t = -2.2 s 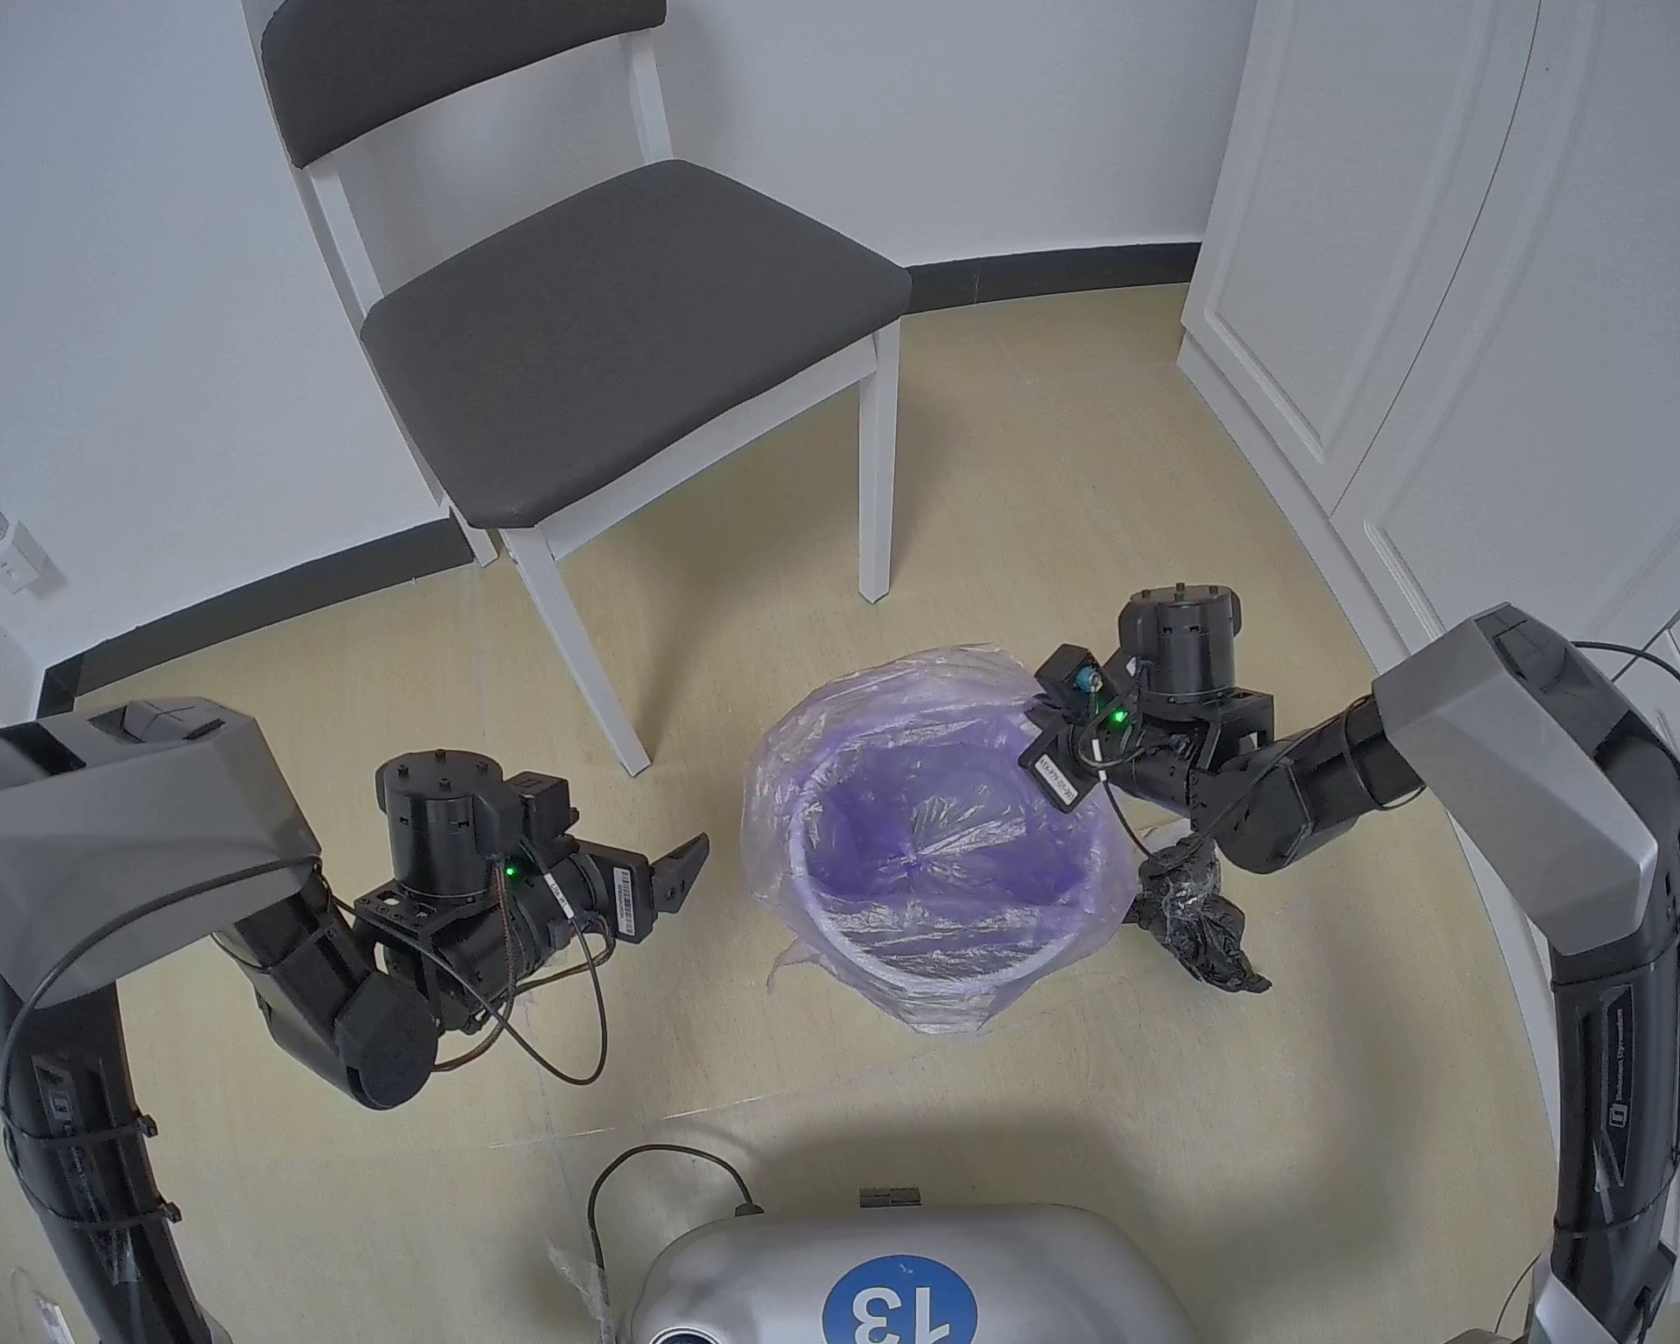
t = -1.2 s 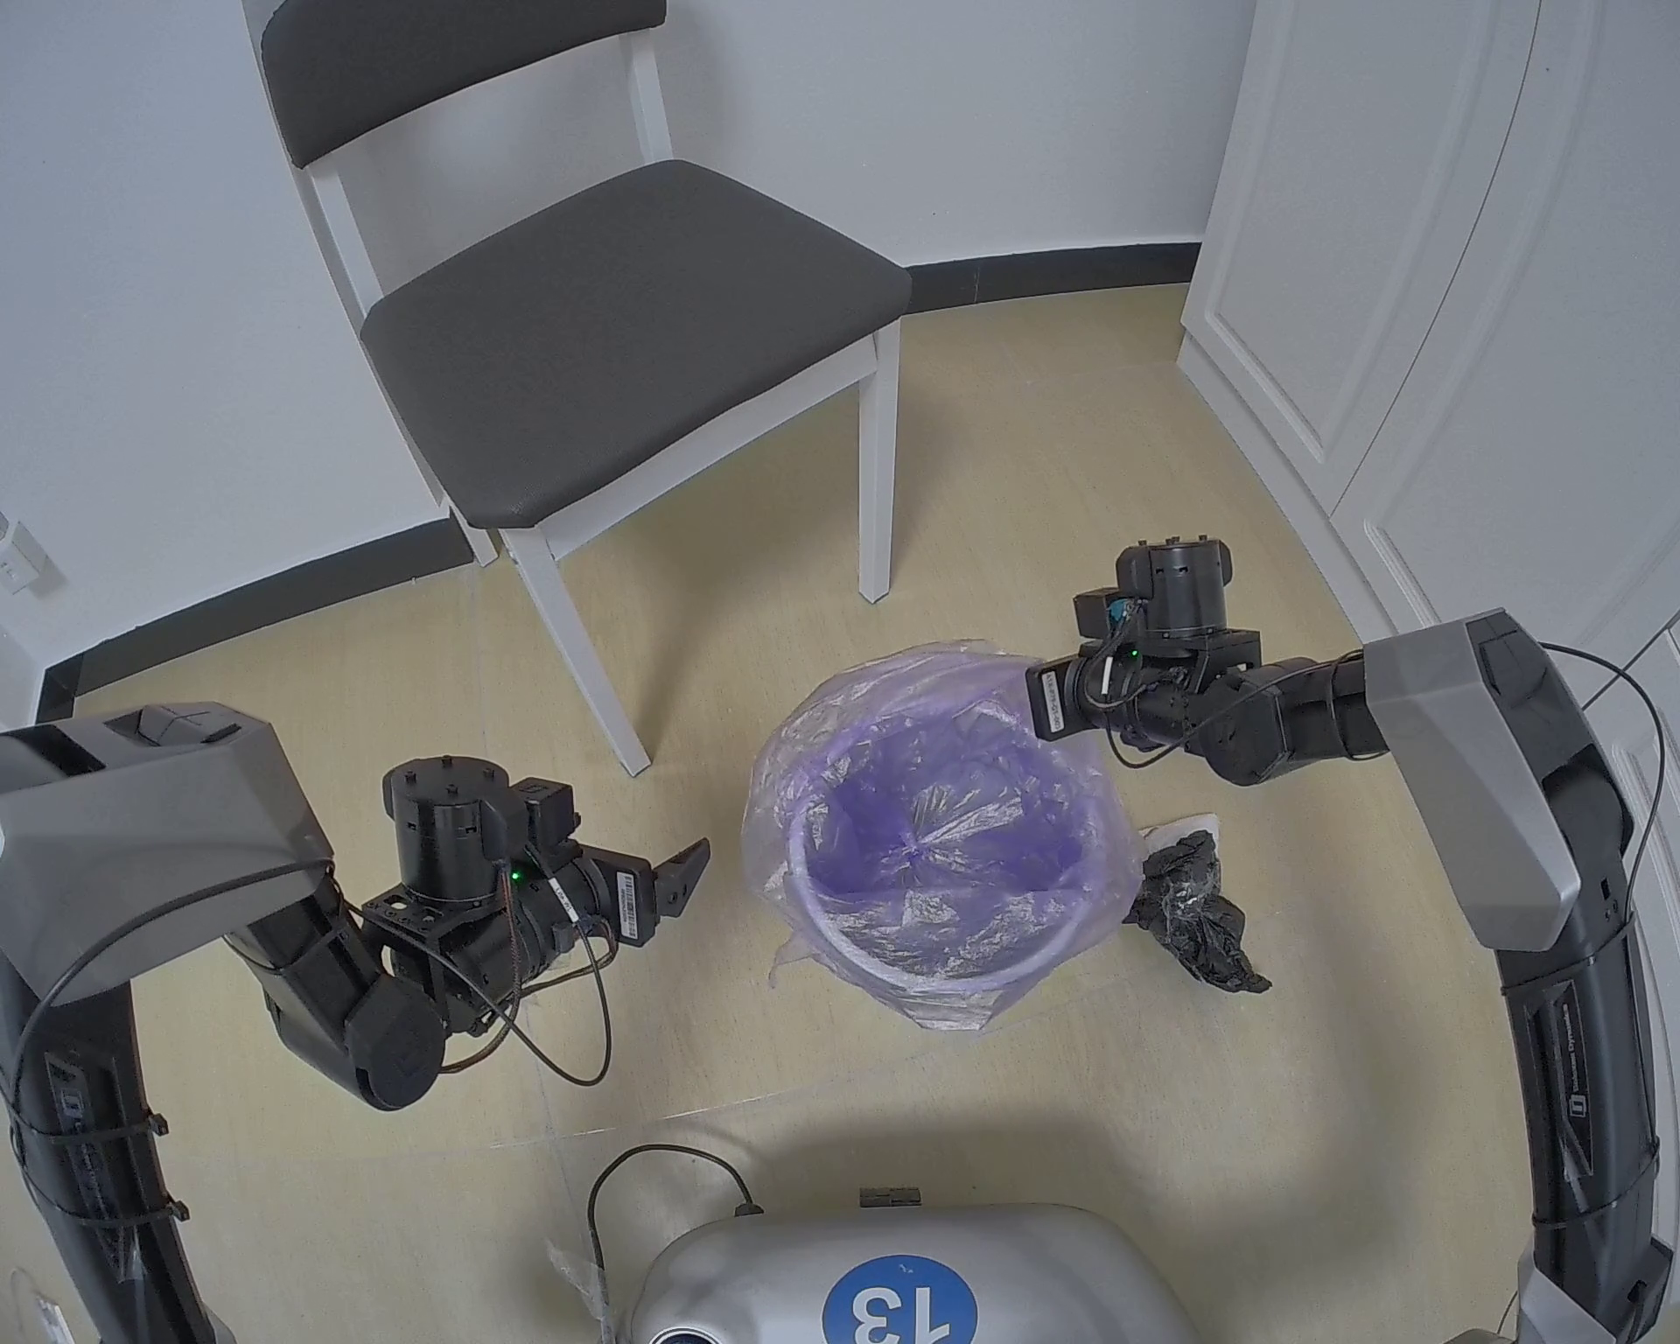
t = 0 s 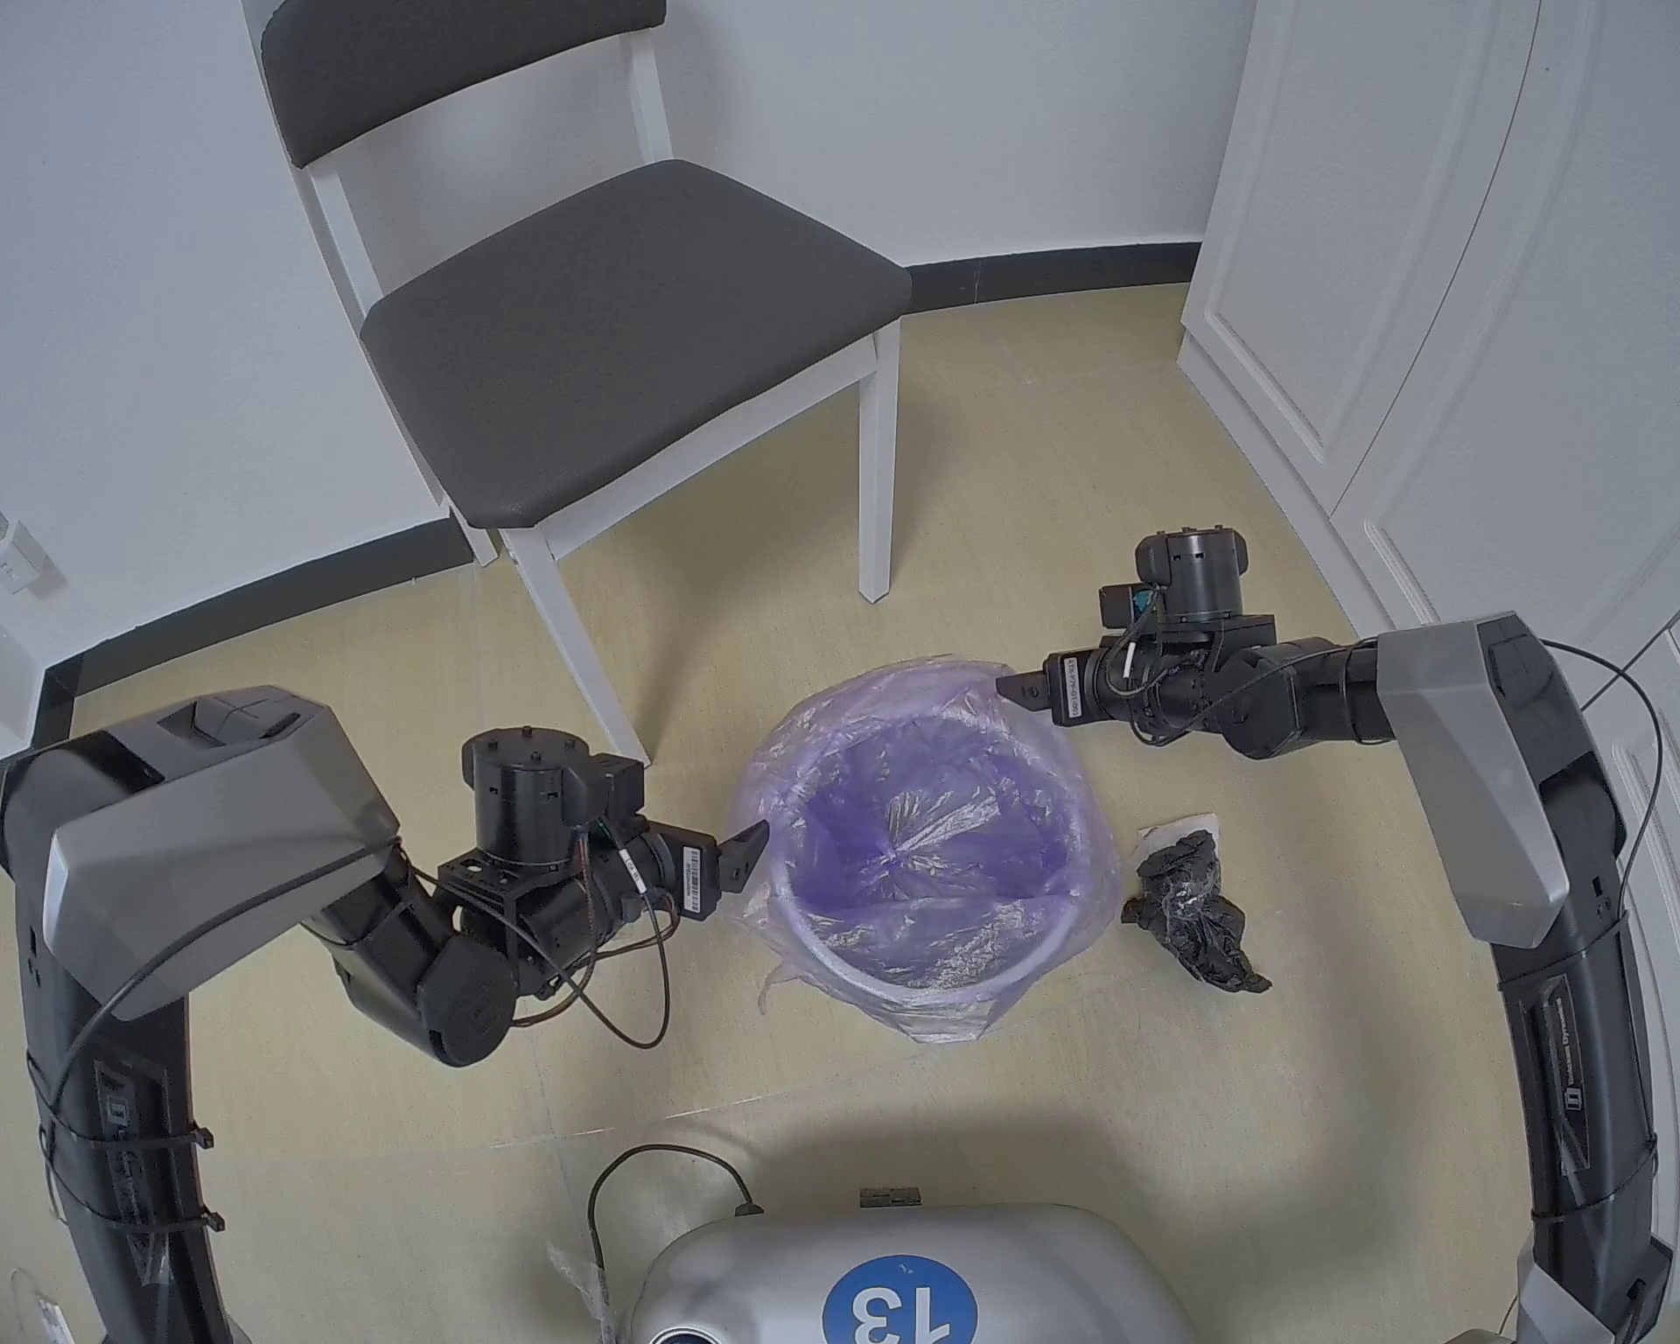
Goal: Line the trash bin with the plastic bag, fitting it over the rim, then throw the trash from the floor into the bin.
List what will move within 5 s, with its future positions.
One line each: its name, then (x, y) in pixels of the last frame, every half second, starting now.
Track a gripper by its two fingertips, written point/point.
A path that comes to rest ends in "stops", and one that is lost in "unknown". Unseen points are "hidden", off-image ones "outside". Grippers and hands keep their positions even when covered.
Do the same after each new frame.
robot's left gripper: (643, 814)/(764, 845) (656, 806)/(770, 832) (644, 786)/(755, 805) (661, 791)/(768, 809) (672, 837)/(775, 854) (655, 829)/(761, 841) (594, 810)/(710, 822) (574, 810)/(692, 821) (561, 819)/(680, 831) (549, 827)/(668, 839) (533, 833)/(651, 843)
robot's right gripper: (1003, 689)/(1099, 673) (1029, 713)/(1126, 686) (1100, 801)/(1190, 756) (1092, 852)/(1179, 807) (1069, 893)/(1154, 853) (1078, 882)/(1164, 841) (1115, 753)/(1207, 710) (1158, 812)/(1241, 758) (1138, 827)/(1221, 783) (1034, 712)/(1132, 678) (1010, 735)/(1105, 703)

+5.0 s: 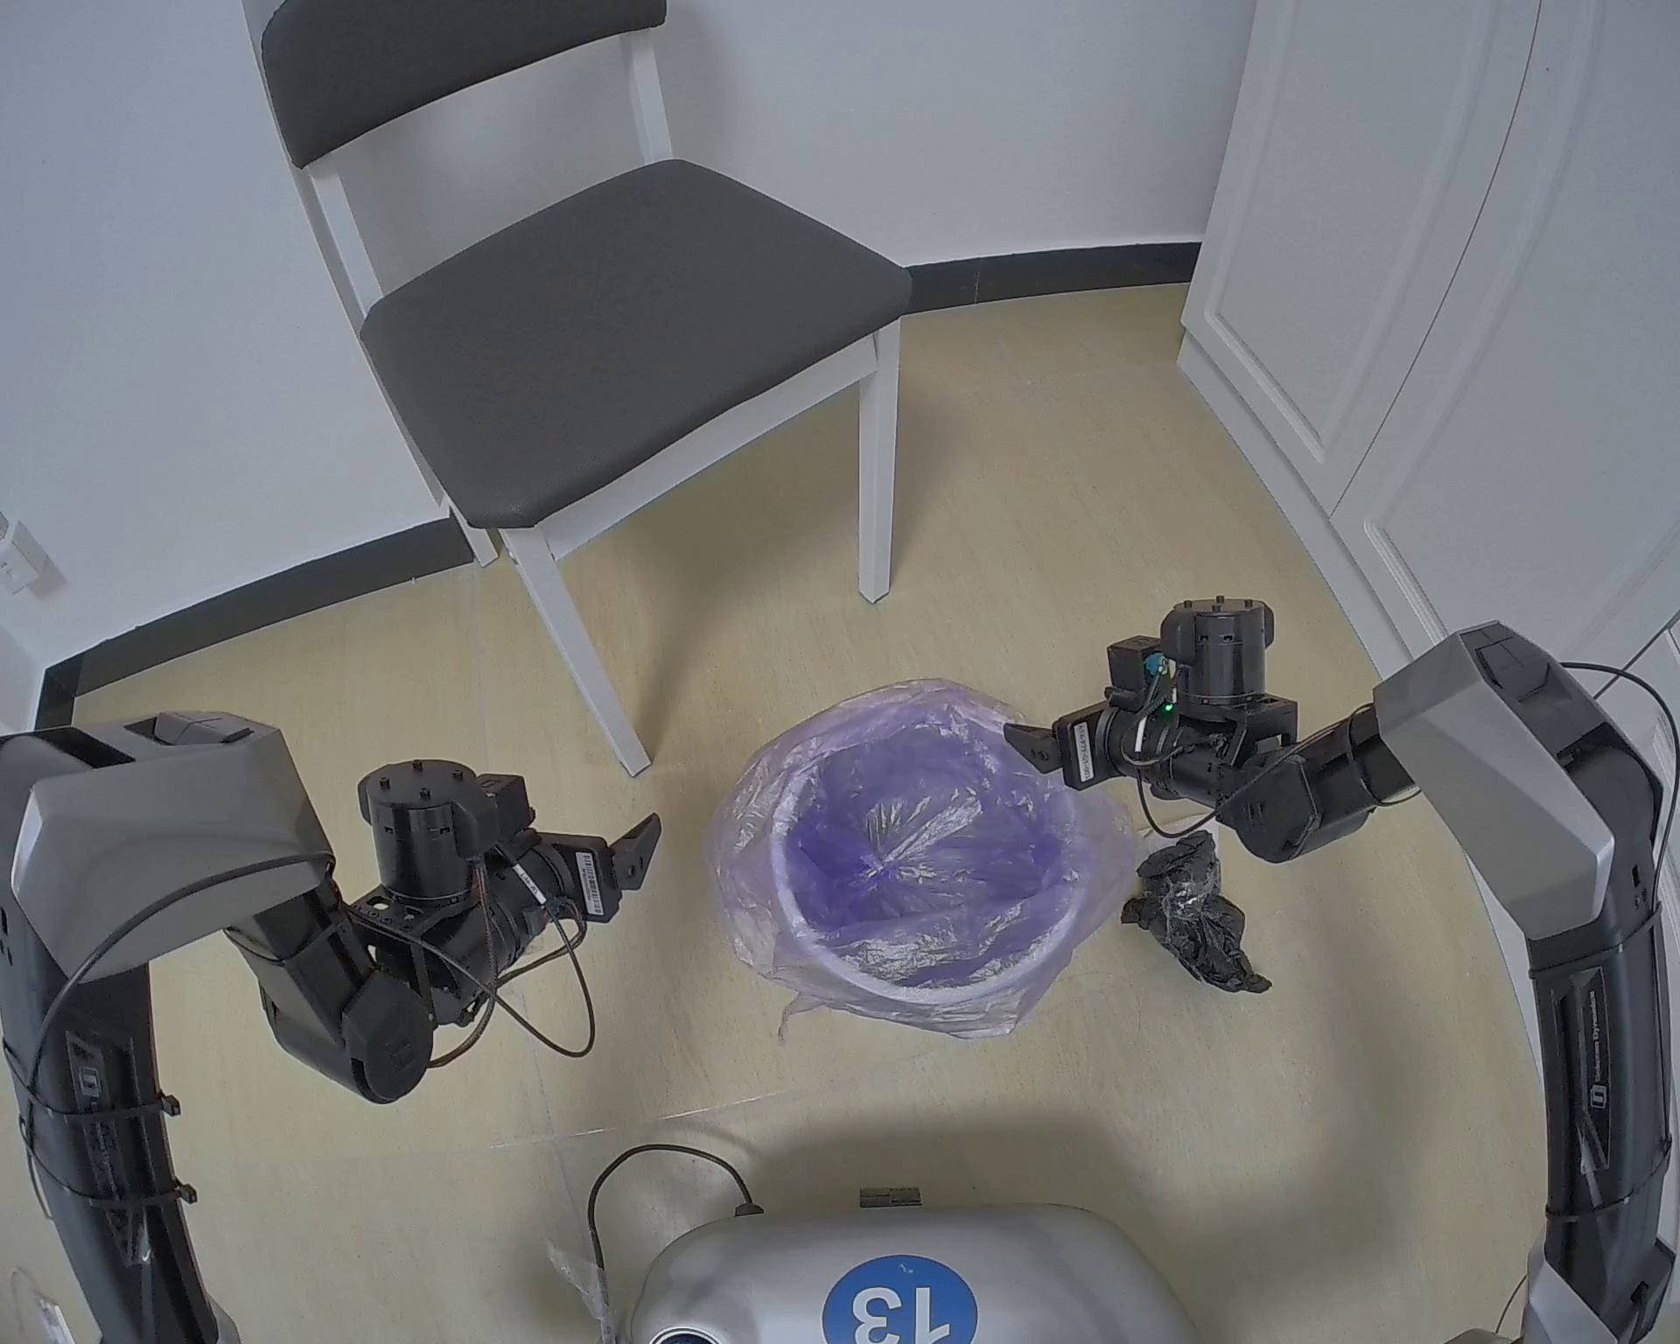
purple plastic bag: (924, 856) (928, 856) (932, 856) (932, 865) (926, 876) (911, 887) stops
robot's left gripper: (533, 833)/(651, 843) (533, 843)/(650, 854) (533, 845)/(650, 856) (529, 842)/(646, 853) (533, 845)/(651, 857) (532, 846)/(651, 857) (529, 844)/(648, 854) (541, 873)/(662, 892) (611, 907)/(722, 932) (654, 898)/(755, 920) (655, 893)/(752, 915)
robot's right gripper: (1010, 735)/(1105, 703) (1021, 756)/(1113, 730) (1026, 715)/(1120, 691) (1052, 710)/(1144, 690) (1036, 732)/(1123, 732) (1017, 759)/(1101, 766) (1024, 733)/(1109, 740) (1099, 758)/(1194, 747) (1245, 794)/(1347, 775) (1277, 780)/(1379, 761) (1255, 743)/(1358, 724)

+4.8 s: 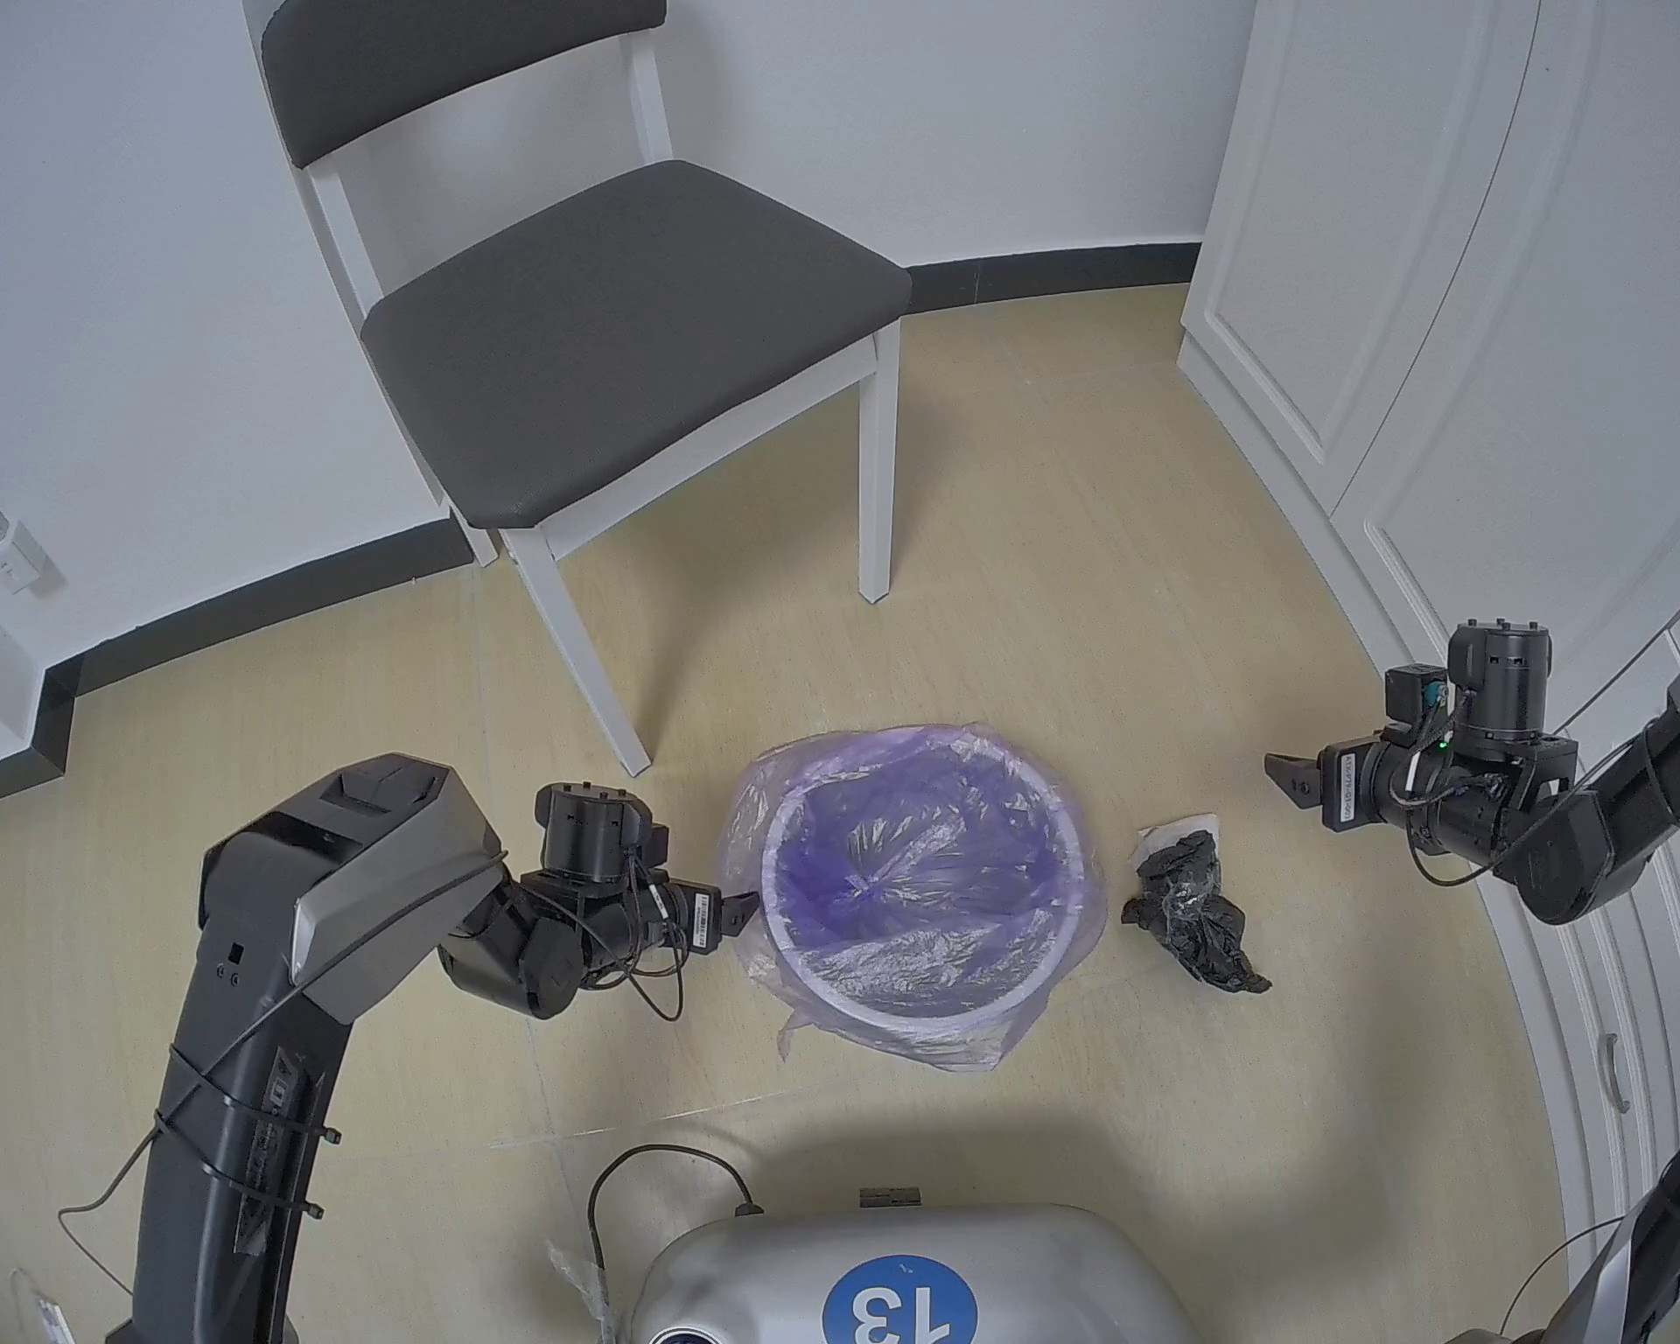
purple plastic bag: (913, 893) (908, 893) (908, 893) (906, 871) (906, 838) (906, 824) stops
round trash bin: (921, 882) (921, 882) (921, 882) (921, 864) (920, 830) (919, 816) stops
crumpled black plastic: (1194, 914) (1194, 914) (1194, 914) (1192, 898) (1188, 873) stops
white paper scrap: (1179, 848) (1179, 848) (1179, 848) (1176, 835) (1172, 810) stops
robot's left gripper: (655, 891)/(753, 913) (631, 901)/(730, 924) (547, 849)/(656, 876) (457, 783)/(571, 811) (455, 797)/(570, 829) (510, 843)/(635, 882) (453, 743)/(588, 789) (433, 705)/(571, 755) (435, 706)/(574, 757) (457, 725)/(596, 779) (467, 730)/(607, 786)
robot's right gripper: (1265, 749)/(1368, 729) (1258, 778)/(1361, 755) (1276, 790)/(1385, 761) (1261, 801)/(1370, 765) (1200, 787)/(1305, 764) (1186, 781)/(1283, 779) (1179, 832)/(1268, 839) (1160, 832)/(1242, 858) (1149, 829)/(1228, 863) (1142, 833)/(1220, 867) (1155, 837)/(1235, 870)

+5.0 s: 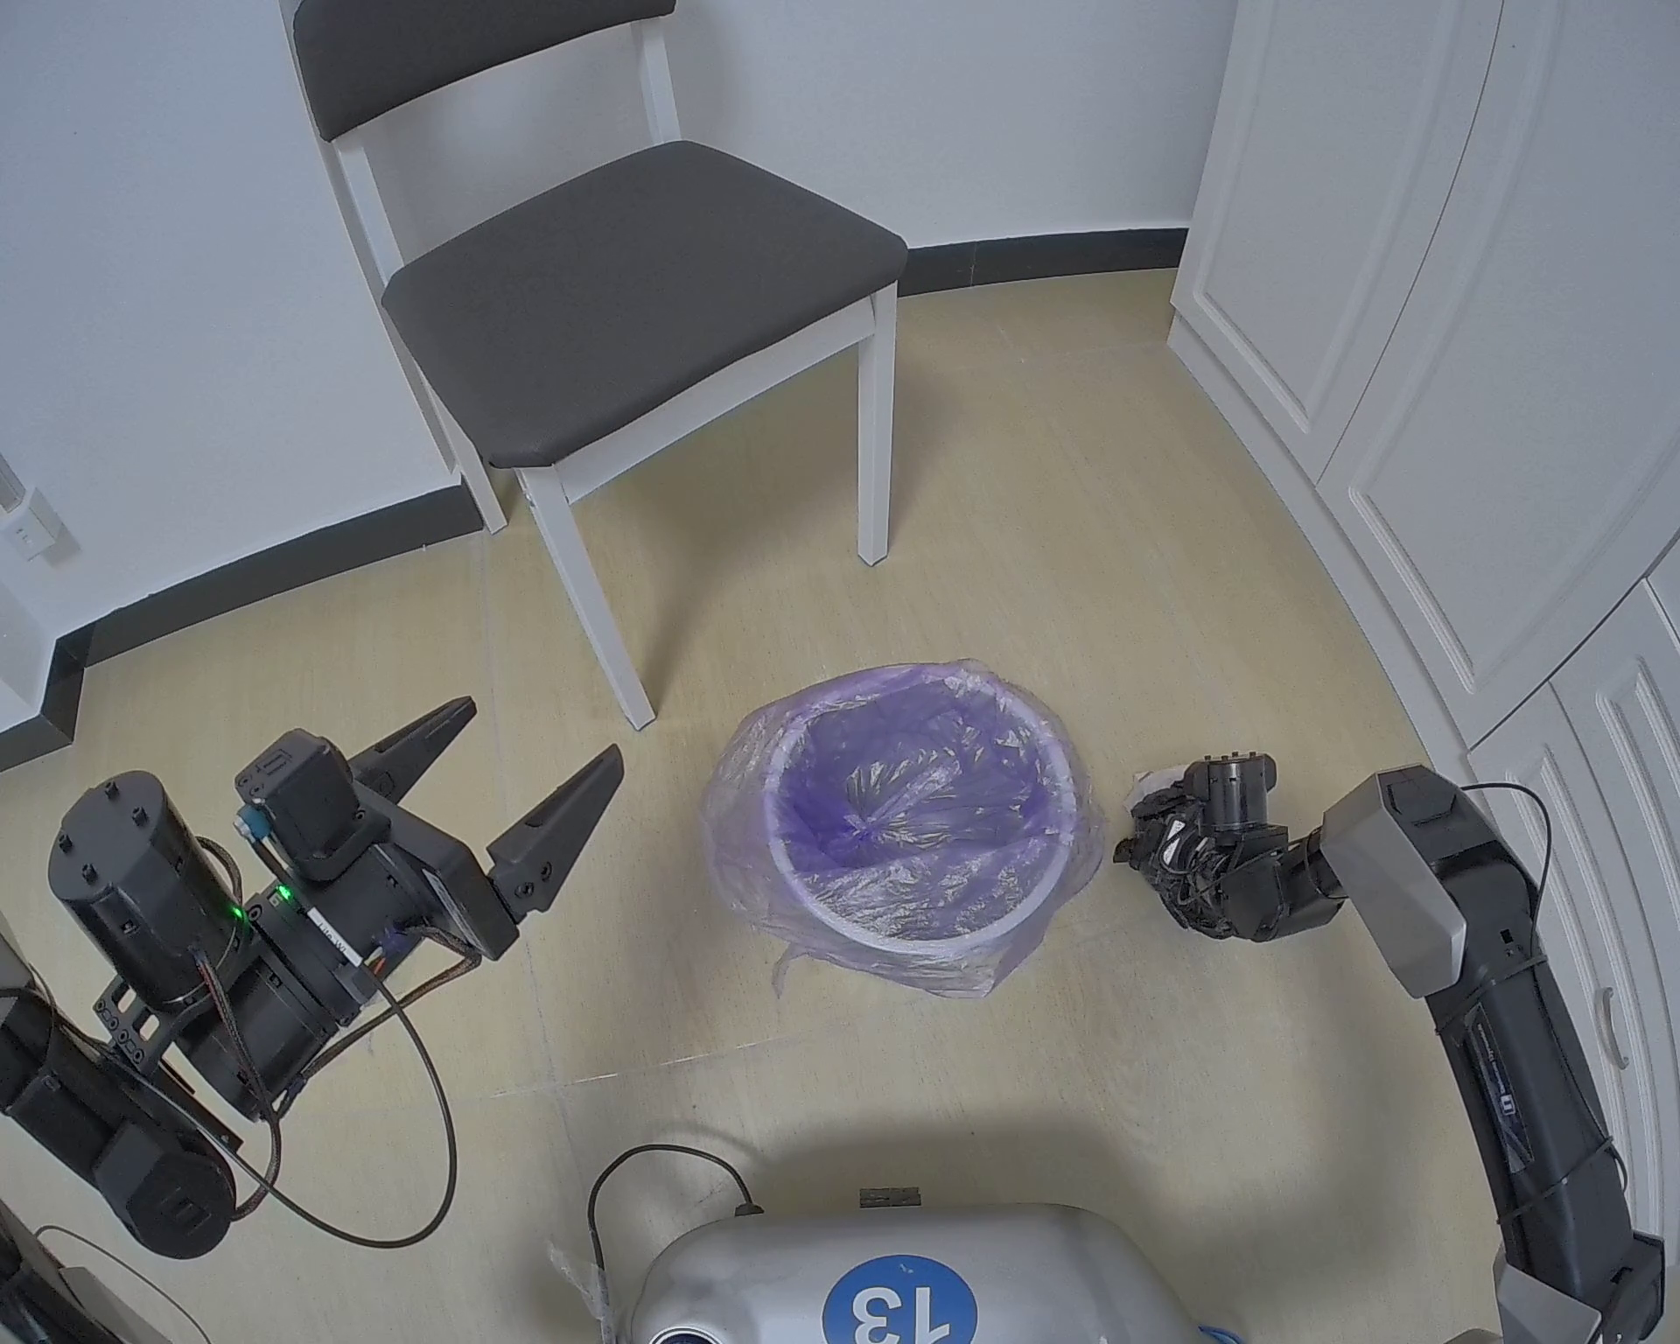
purple plastic bag: (906, 824) (906, 824) (906, 824) (906, 824) (906, 856) (904, 900) (903, 908) (903, 904) stops
round trash bin: (919, 816) (919, 816) (919, 816) (919, 816) (921, 846) (921, 889) (921, 898) (920, 892) (918, 884) stops
crumpled black plastic: (1184, 861) (1193, 859) (1203, 833) (1219, 723) (1143, 648) (983, 719) (910, 780) (899, 811) (897, 837) (895, 864) (924, 861)
white paper scrap: (1173, 798) (1187, 798) (1198, 771) (1213, 657) (1140, 572) (962, 634) (874, 699) (854, 734) (846, 762) (837, 790) (872, 801)
robot's left gripper: (467, 730)/(607, 786) (472, 734)/(613, 792) (478, 744)/(619, 805) (487, 780)/(630, 871) (431, 743)/(580, 812) (439, 757)/(587, 825) (445, 753)/(591, 828) (431, 743)/(575, 817) (422, 733)/(566, 809) stops
robot's right gripper: (1155, 837)/(1235, 870) (1189, 868)/(1200, 872) (1196, 842)/(1202, 844) (1229, 704)/(1236, 707) (1134, 655)/(1142, 658) (977, 752)/(986, 752) (910, 804)/(919, 802) (921, 891)/(930, 888) (916, 983)/(925, 978) (914, 867)/(923, 863) (938, 885)/(946, 881)

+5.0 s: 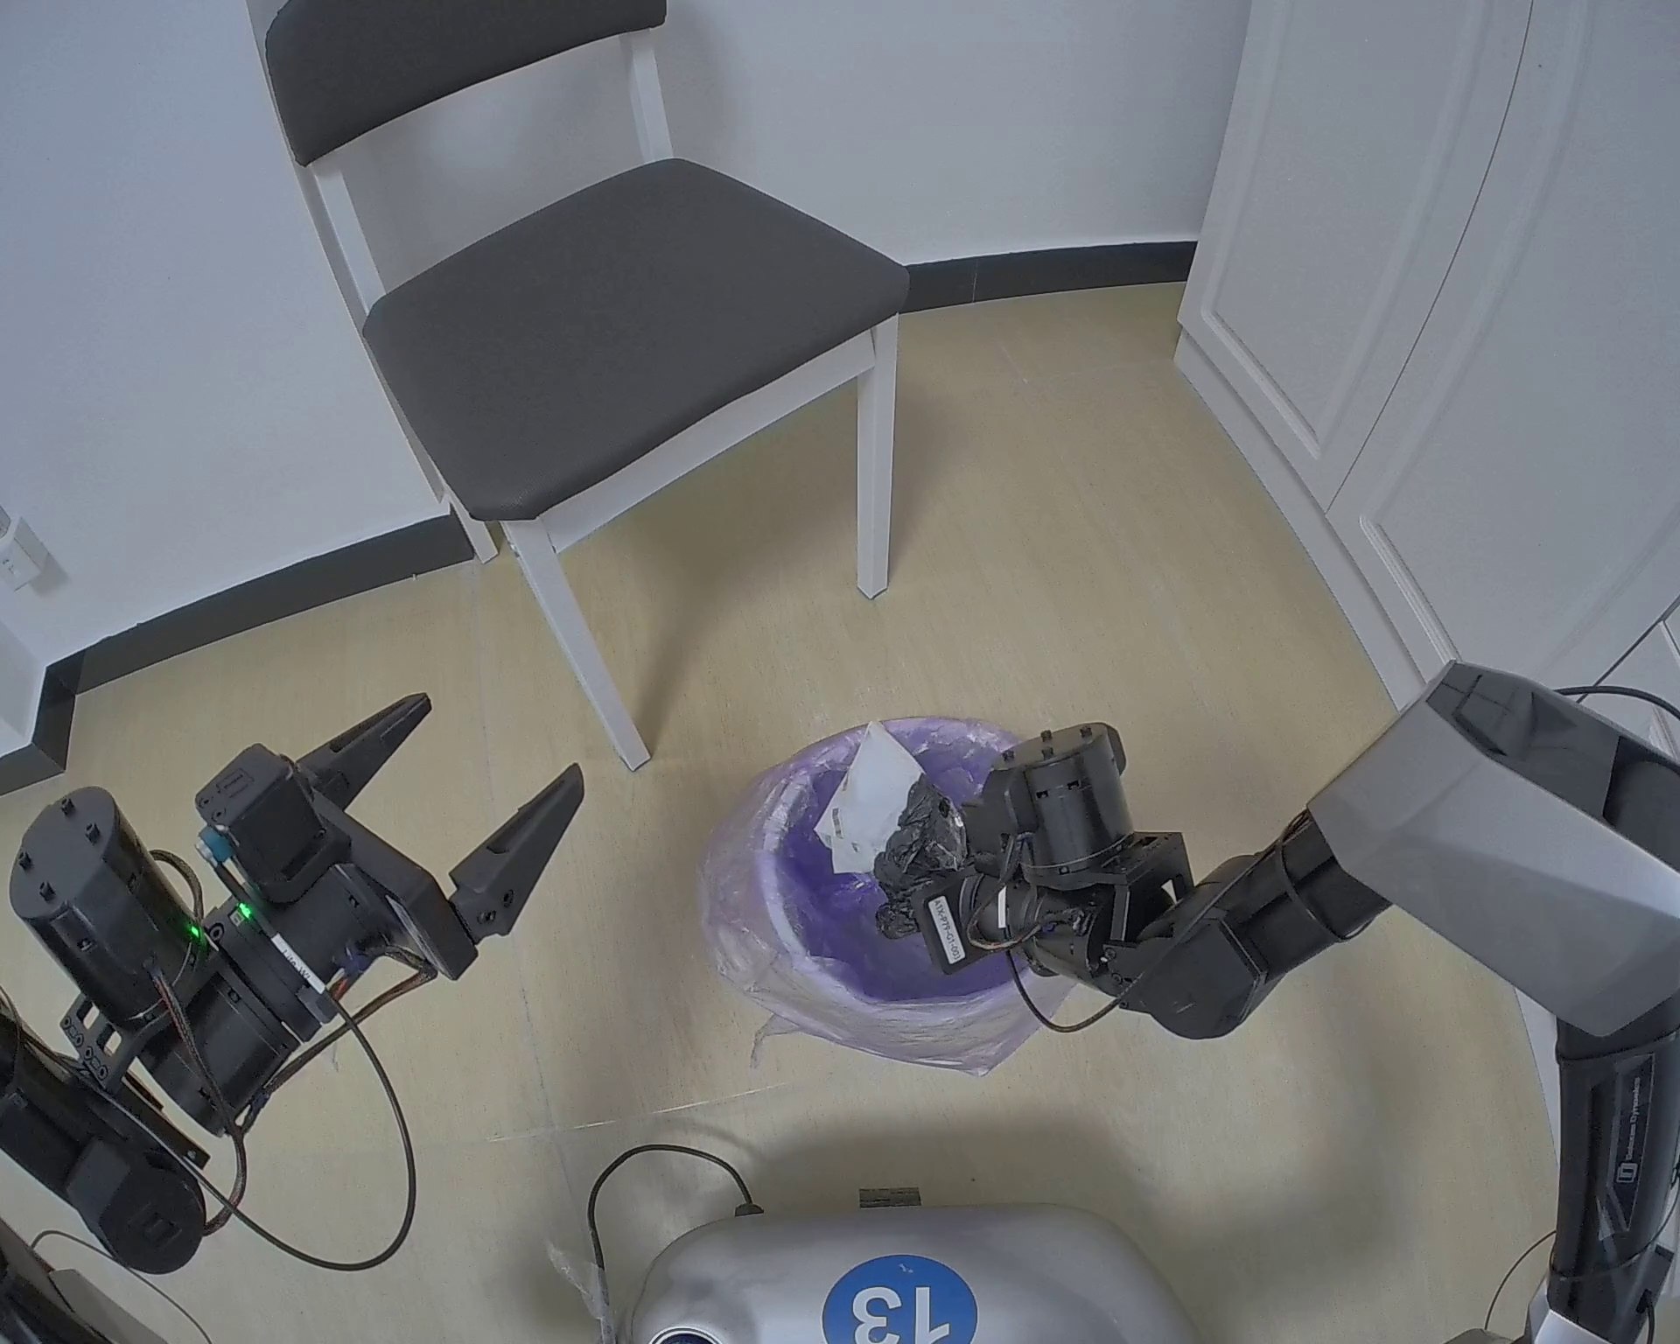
crumpled black plastic: (924, 861) (911, 885) (911, 882) (911, 899) (911, 917) (919, 932) stops
white paper scrap: (872, 801) (858, 832) (856, 843) (855, 862) (854, 882) stops
robot's left gripper: (423, 728)/(568, 807) (424, 730)/(569, 807) (430, 739)/(573, 814) (442, 755)/(584, 829) (448, 761)/(589, 835) (451, 766)/(593, 841) (516, 856)/(648, 924) (589, 857)/(699, 894) (644, 849)/(740, 876) (644, 831)/(738, 854) (615, 812)/(716, 832)
robot's right gripper: (938, 885)/(946, 881) (926, 903)/(934, 898) (932, 901)/(940, 896) (933, 928)/(941, 922) (917, 930)/(923, 925) (897, 962)/(955, 916) (886, 934)/(988, 860) (1019, 876)/(1132, 808) (1118, 873)/(1229, 809) (1111, 892)/(1211, 829) (1052, 882)/(1143, 825)

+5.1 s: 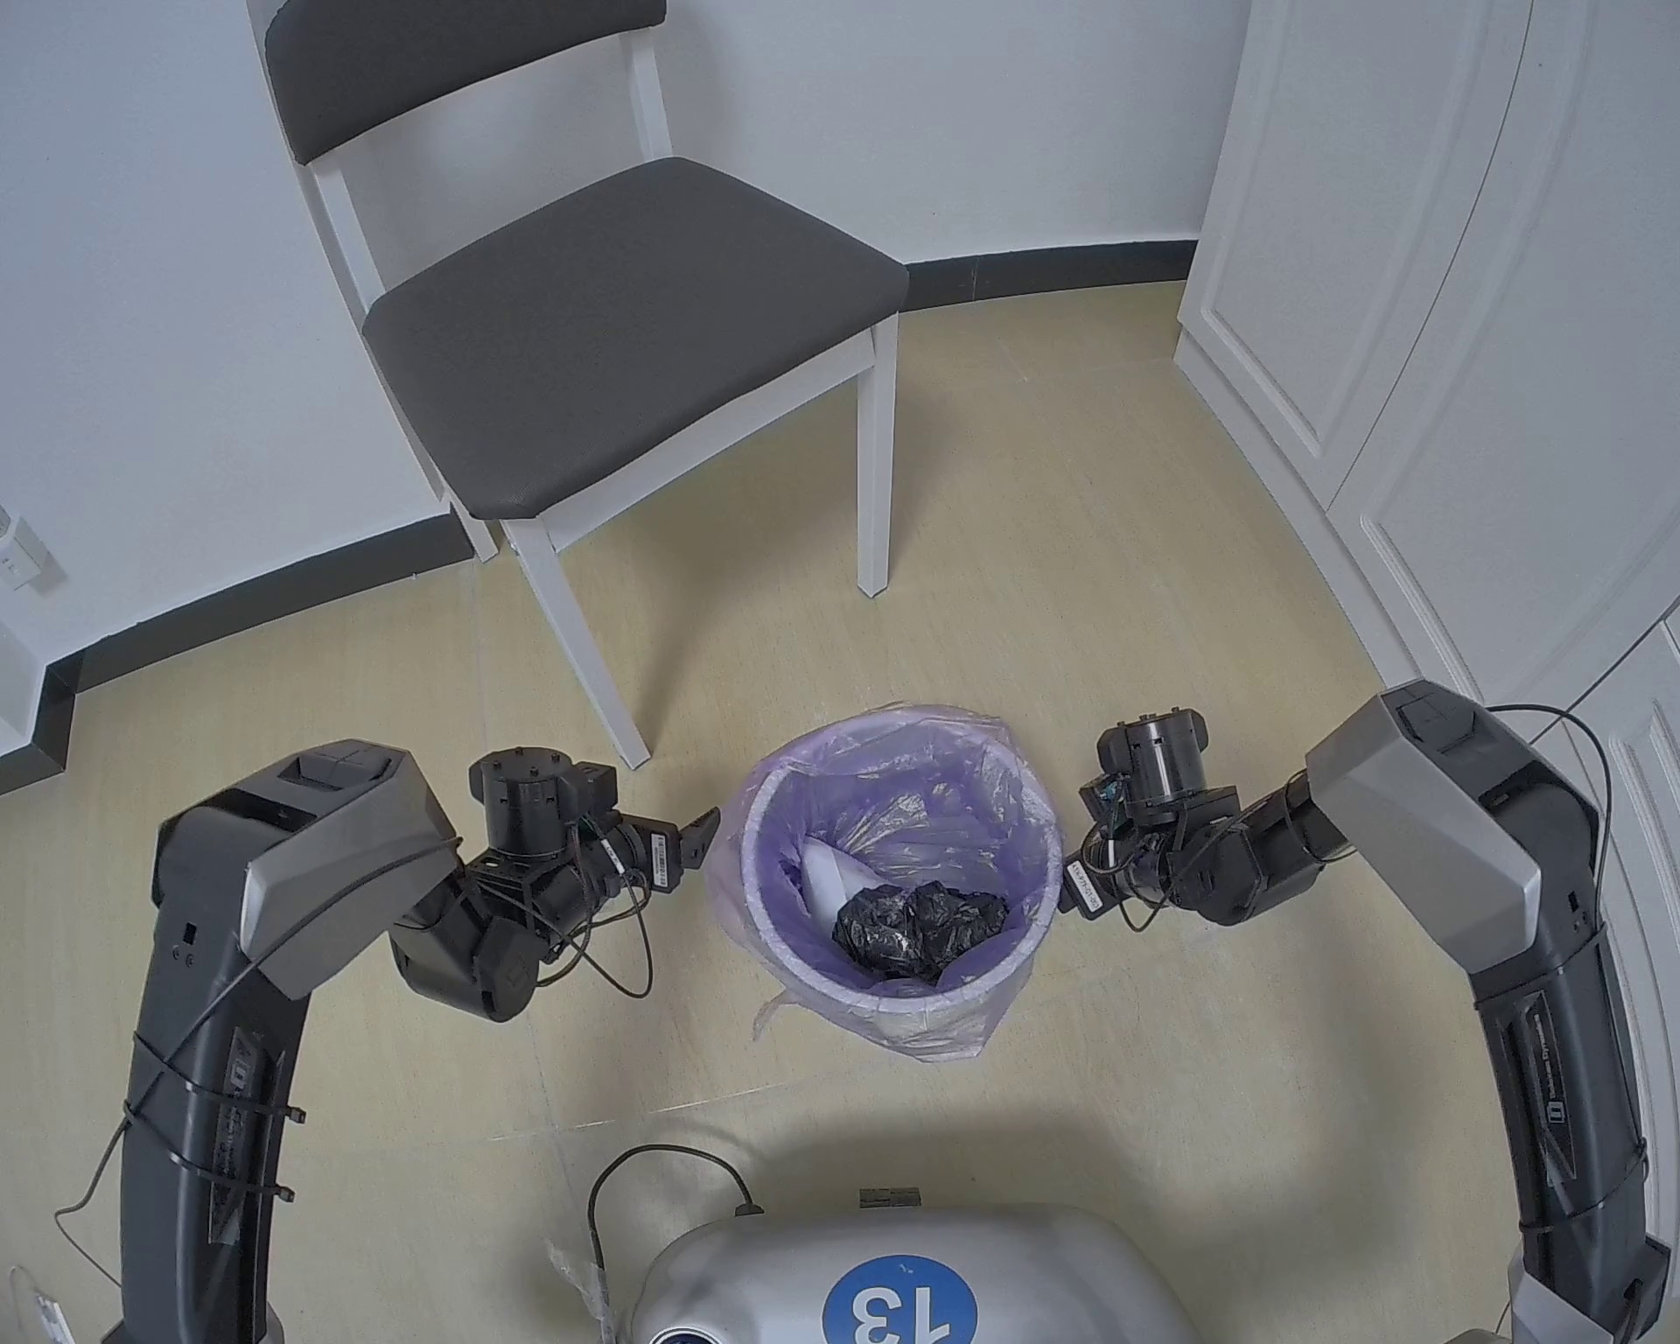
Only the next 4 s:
robot's left gripper: (606, 808)/(709, 829) (548, 794)/(656, 818) (408, 668)/(530, 685) (206, 492)/(333, 479) outside/(49, 501) outside (9, 1090)/(102, 1153) (75, 1155)/(167, 1180) (101, 1155)/(225, 1227)
robot's right gripper: (1051, 885)/(1140, 830) (1103, 876)/(1196, 822) (1198, 623)/(1316, 606) (1378, 331)/(1503, 375) outside outside outside (1602, 1109)/outside (1596, 1115)/outside

